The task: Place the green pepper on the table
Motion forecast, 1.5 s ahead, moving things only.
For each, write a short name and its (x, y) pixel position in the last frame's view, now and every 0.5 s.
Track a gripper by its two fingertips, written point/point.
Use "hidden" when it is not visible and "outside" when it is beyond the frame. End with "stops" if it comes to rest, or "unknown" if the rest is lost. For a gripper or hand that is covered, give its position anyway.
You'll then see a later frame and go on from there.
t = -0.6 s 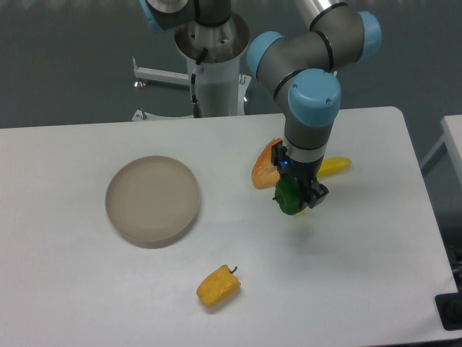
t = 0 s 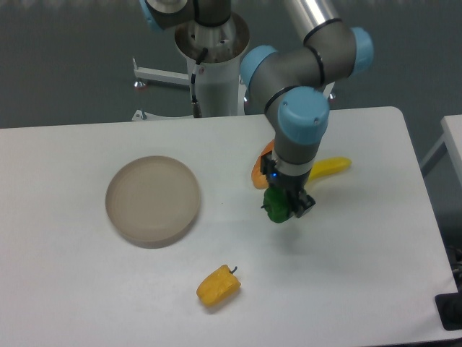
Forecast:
green bell pepper: (278, 205) (250, 226) (260, 227) (263, 227)
black two-finger gripper: (291, 215)/(270, 194) (263, 235)/(242, 215) (283, 228)/(254, 201) (297, 216)/(267, 187)

